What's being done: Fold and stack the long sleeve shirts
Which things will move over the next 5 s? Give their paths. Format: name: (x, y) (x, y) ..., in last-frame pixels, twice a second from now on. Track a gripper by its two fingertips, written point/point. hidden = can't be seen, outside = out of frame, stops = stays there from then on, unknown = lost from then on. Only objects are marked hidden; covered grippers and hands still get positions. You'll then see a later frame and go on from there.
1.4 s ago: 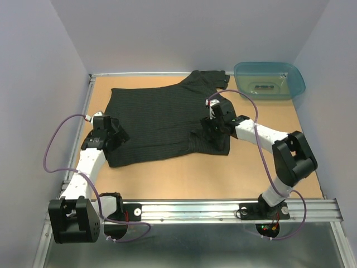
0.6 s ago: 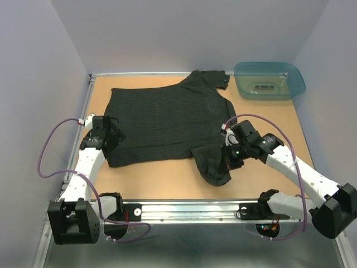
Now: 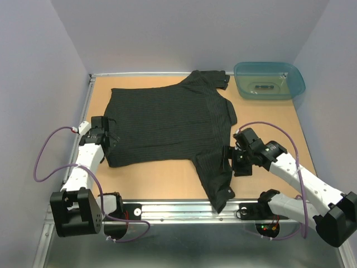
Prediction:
dark pinstriped long sleeve shirt: (173, 125) (173, 125) (173, 125) (173, 125) (173, 125) (173, 125) (173, 125) (173, 122) (173, 118) stops
robot's left gripper: (103, 157)/(113, 144) (109, 169)/(118, 157) (112, 170)/(119, 160) (115, 164)/(116, 164) (116, 163)/(116, 163) (114, 161)/(114, 161) (113, 160)/(113, 160) (110, 154)/(110, 154) (110, 145)/(110, 145) (111, 137)/(111, 137) (106, 129)/(111, 125)
robot's right gripper: (218, 173)/(233, 175) (225, 150)/(238, 155) (223, 151)/(235, 156) (221, 155)/(232, 160) (219, 158)/(229, 162) (224, 164)/(224, 164) (228, 163)/(228, 163) (227, 149)/(227, 149) (226, 132)/(226, 132) (224, 125)/(224, 125) (224, 126)/(227, 126)

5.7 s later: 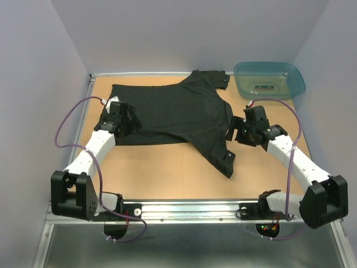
robot's left gripper: (120, 134)/(137, 126) (124, 132)/(141, 127) (123, 132)/(140, 128) (123, 132)/(140, 129) (123, 132)/(141, 129) (123, 132)/(141, 129) (124, 133)/(141, 129) (124, 134)/(141, 130) (125, 138)/(141, 132) (115, 139)/(130, 130) (112, 143)/(125, 132)
robot's right gripper: (227, 137)/(242, 141) (225, 155)/(237, 163) (223, 156)/(232, 163) (227, 150)/(227, 150) (213, 89)/(213, 89) (204, 57)/(204, 57) (190, 39)/(190, 39) (171, 82)/(184, 78) (212, 109)/(222, 111) (201, 120)/(207, 122) (207, 125)/(213, 129)

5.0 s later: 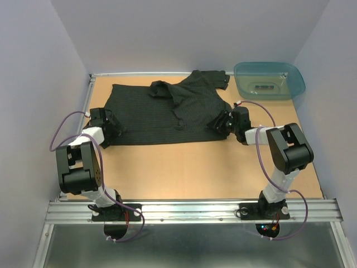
dark pinstriped long sleeve shirt: (170, 111) (175, 113) (178, 116) (179, 117) (179, 117) (180, 119) (181, 124) stops
robot's left gripper: (112, 143)/(125, 132) (115, 142)/(128, 132) (124, 153)/(136, 142) (114, 139)/(128, 129) (124, 137)/(138, 128) (129, 147)/(142, 138) (126, 151)/(139, 141) (148, 112)/(161, 101) (161, 102)/(171, 91) (167, 99)/(167, 99) (186, 84)/(186, 84)
robot's right gripper: (207, 125)/(213, 129) (219, 130)/(224, 135) (235, 136)/(243, 142) (222, 130)/(232, 134) (203, 134)/(214, 136) (205, 143)/(217, 144) (213, 157)/(225, 158) (213, 147)/(229, 148) (215, 146)/(230, 145) (216, 147)/(231, 147) (220, 143)/(236, 144)

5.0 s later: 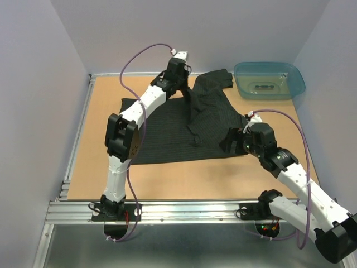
robot's left gripper: (186, 84)/(186, 84) (193, 127)/(202, 136) (189, 131)/(204, 139) (196, 145)/(210, 151) (213, 158)/(224, 166) (209, 164)/(215, 170) (208, 165)/(208, 165) (182, 124)/(182, 124) (160, 115)/(160, 115) (176, 94)/(176, 94) (166, 133)/(170, 144)
robot's right gripper: (220, 143)/(236, 144) (231, 140)/(247, 142) (224, 146)/(239, 147) (227, 144)/(240, 146) (249, 137)/(264, 145) (255, 134)/(269, 144) (254, 135)/(269, 144) (254, 135)/(268, 144) (240, 133)/(254, 140) (235, 134)/(249, 139) (226, 136)/(240, 139)

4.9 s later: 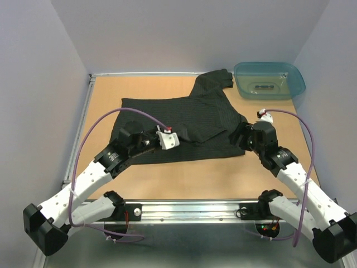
robot's left gripper: (169, 132)/(170, 136) (158, 126)/(172, 133) (149, 159)/(160, 152) (154, 162)/(162, 157) (158, 164)/(168, 160) (161, 165)/(161, 165) (152, 142)/(152, 142) (136, 133)/(136, 133) (130, 131)/(130, 131) (120, 121)/(132, 126) (111, 121)/(126, 118)
robot's right gripper: (230, 135)/(244, 139) (210, 149)/(222, 148) (208, 148)/(220, 147) (212, 142)/(225, 142) (213, 140)/(227, 141) (215, 139)/(229, 140) (217, 140)/(231, 142) (217, 140)/(231, 143) (217, 142)/(231, 144) (218, 142)/(232, 144) (213, 138)/(226, 139)

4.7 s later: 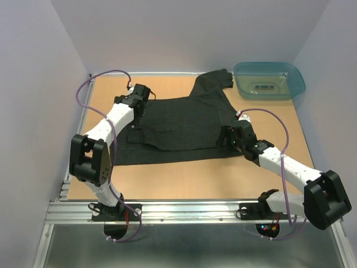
robot's left gripper: (114, 120)/(128, 123) (107, 131)/(120, 124) (122, 133)/(132, 127) (126, 136)/(136, 131) (133, 134)/(134, 134) (126, 128)/(126, 128) (116, 133)/(120, 132) (124, 129)/(136, 126) (140, 138)/(150, 134) (141, 143)/(151, 138) (147, 135)/(156, 131)
robot's right gripper: (217, 142)/(231, 144) (211, 138)/(225, 139) (211, 139)/(224, 140) (210, 139)/(223, 140) (210, 139)/(223, 139) (211, 139)/(224, 139) (211, 139)/(224, 139) (207, 140)/(219, 140) (203, 139)/(212, 140) (223, 136)/(230, 141) (207, 131)/(213, 135)

